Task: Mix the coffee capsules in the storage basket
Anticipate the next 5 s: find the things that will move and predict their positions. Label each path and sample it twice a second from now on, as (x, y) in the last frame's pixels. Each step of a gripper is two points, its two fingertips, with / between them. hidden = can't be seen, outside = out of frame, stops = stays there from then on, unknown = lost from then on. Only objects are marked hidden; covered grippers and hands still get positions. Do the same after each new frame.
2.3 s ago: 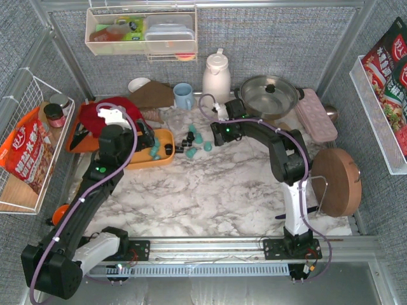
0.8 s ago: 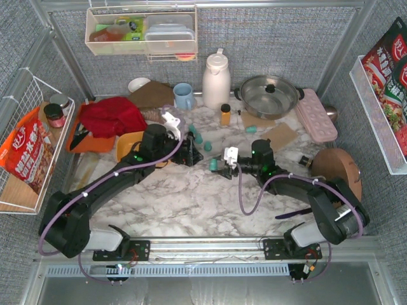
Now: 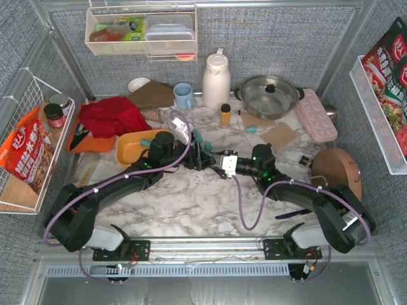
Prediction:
teal coffee capsule: (211, 163) (211, 163) (211, 163) hidden hidden hidden (141, 158) (141, 158) (141, 158) (141, 158) hidden
robot's left gripper: (205, 157)/(216, 161) (209, 156)/(216, 159) (210, 156)/(215, 158) (209, 153)/(214, 155) (151, 144)/(157, 143) (136, 144)/(154, 136) (129, 143)/(149, 134) (131, 142)/(152, 134) (132, 143)/(152, 136) (133, 143)/(153, 137) (153, 142)/(172, 143)
robot's right gripper: (207, 164)/(209, 153) (207, 165)/(208, 154) (207, 165)/(209, 153) (207, 169)/(211, 146) (208, 156)/(219, 136) (209, 148)/(223, 138) (201, 149)/(213, 143) (201, 145)/(210, 140) (204, 144)/(210, 141) (206, 143)/(210, 141) (210, 141)/(215, 137)

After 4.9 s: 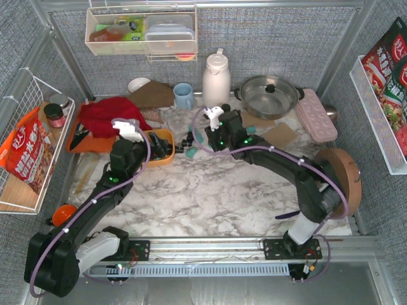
teal coffee capsule: (211, 145) (212, 144) (207, 150) (202, 155) (196, 153) (190, 150) (179, 147) hidden (151, 151) hidden hidden
robot's left gripper: (148, 142)/(167, 140) (180, 146)/(195, 163) (195, 143)/(206, 164) (198, 143)/(209, 162) (201, 148)/(207, 158) (200, 147)/(206, 156) (168, 144)/(178, 148) (139, 148)/(158, 146) (137, 135)/(157, 129) (134, 140)/(156, 135) (136, 142)/(158, 138)
robot's right gripper: (210, 141)/(214, 138) (212, 142)/(216, 139) (207, 149)/(211, 146) (202, 152)/(206, 149) (201, 152)/(205, 149) (196, 157)/(210, 145) (213, 145)/(233, 134) (214, 145)/(234, 136) (212, 141)/(230, 136) (187, 150)/(202, 143) (185, 157)/(198, 149)

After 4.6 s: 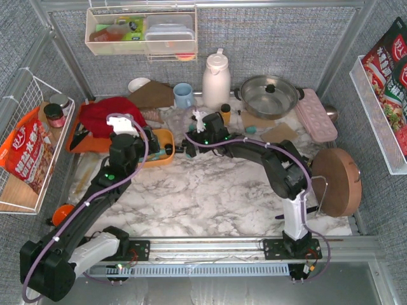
teal coffee capsule: (191, 152) (191, 152) hidden hidden hidden (209, 164) (212, 169) stops
robot's left gripper: (134, 140)/(156, 136) (136, 142)/(158, 138) (135, 143)/(157, 139) (140, 143)/(161, 140) (176, 147)/(194, 160) (198, 149)/(210, 169) (203, 153)/(212, 173) (203, 155)/(212, 173) (206, 154)/(214, 162) (213, 158)/(217, 162) (209, 157)/(215, 163)
robot's right gripper: (186, 151)/(201, 144) (185, 157)/(198, 149) (187, 154)/(194, 150) (190, 152)/(197, 147) (201, 151)/(208, 145) (206, 168)/(211, 160) (207, 175)/(211, 166) (210, 176)/(212, 164) (209, 173)/(210, 161) stops

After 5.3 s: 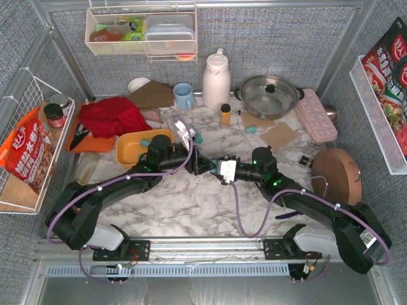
teal coffee capsule: (214, 166) (213, 167) (212, 167) (207, 165) hidden (148, 158) (148, 158) (148, 158) (148, 158) (148, 158) hidden
teal coffee capsule: (198, 138) (198, 138) (198, 138) (198, 138) (198, 138) (198, 138) hidden hidden hidden hidden (222, 156)
robot's left gripper: (210, 161)/(216, 166) (212, 161)/(217, 165) (213, 161)/(216, 164) (208, 156)/(212, 159) (153, 142)/(161, 140) (133, 142)/(150, 134) (131, 138)/(151, 131) (136, 142)/(156, 136) (138, 143)/(158, 137) (148, 142)/(166, 137) (174, 138)/(193, 137)
robot's right gripper: (210, 171)/(211, 160) (208, 171)/(210, 160) (208, 171)/(209, 159) (208, 174)/(211, 152) (203, 150)/(214, 134) (198, 138)/(209, 136) (195, 140)/(206, 139) (194, 138)/(204, 138) (200, 141)/(207, 140) (212, 145)/(219, 143) (220, 161)/(225, 155)

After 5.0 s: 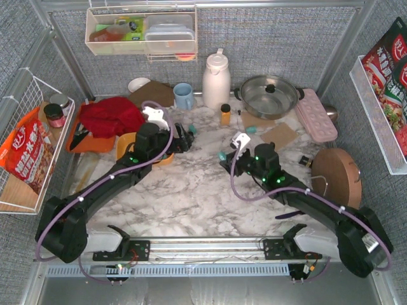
teal coffee capsule: (222, 156) (222, 159) (223, 161) (226, 160) (226, 158) (202, 147) hidden (143, 152) stops
robot's left gripper: (175, 137)/(194, 137) (199, 138)/(212, 140) (216, 149)/(226, 153) (221, 153)/(227, 156) (223, 153)/(227, 155) (205, 142)/(210, 142) (146, 146)/(153, 143) (127, 138)/(148, 130) (120, 140)/(143, 135) (122, 143)/(145, 139) (122, 143)/(145, 139)
robot's right gripper: (220, 162)/(226, 156) (220, 168)/(224, 160) (219, 164)/(224, 156) (221, 161)/(226, 153) (221, 162)/(227, 153) (220, 164)/(233, 146) (214, 146)/(230, 138) (194, 138)/(205, 138) (186, 137)/(197, 137) (186, 133)/(194, 133) (191, 135)/(196, 134)

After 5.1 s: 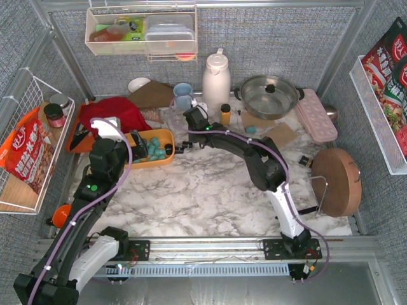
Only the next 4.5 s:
black coffee capsule: hidden hidden hidden (225, 159) (219, 158) (216, 158) (213, 158) (174, 141) hidden hidden
robot's left gripper: (123, 142)/(146, 139) (143, 142)/(163, 145) (188, 141)/(204, 157) (212, 144)/(221, 166) (217, 146)/(225, 168) (219, 149)/(224, 162) (217, 150)/(222, 161) (173, 140)/(182, 144) (141, 142)/(161, 138) (138, 135)/(159, 131)
robot's right gripper: (193, 135)/(198, 134) (216, 136)/(221, 135) (230, 152)/(236, 150) (225, 156)/(229, 154) (218, 155)/(223, 153) (217, 155)/(221, 153) (213, 155)/(224, 151) (222, 137)/(238, 134) (232, 127)/(248, 127) (242, 130)/(259, 128)

